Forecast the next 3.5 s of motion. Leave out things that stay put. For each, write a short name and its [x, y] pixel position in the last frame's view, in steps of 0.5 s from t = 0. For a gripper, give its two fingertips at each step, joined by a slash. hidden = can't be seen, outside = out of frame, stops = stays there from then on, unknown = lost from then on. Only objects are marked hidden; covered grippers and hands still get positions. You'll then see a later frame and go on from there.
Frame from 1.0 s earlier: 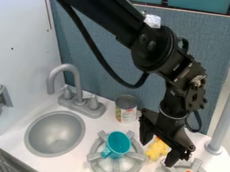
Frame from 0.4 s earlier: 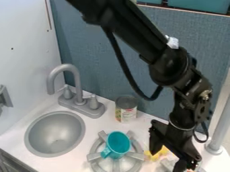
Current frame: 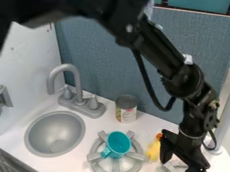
black robot gripper: [163, 163]/[187, 171] [170, 169]/[194, 171] [174, 171]/[198, 171] outside outside outside outside [129, 161]/[151, 171]

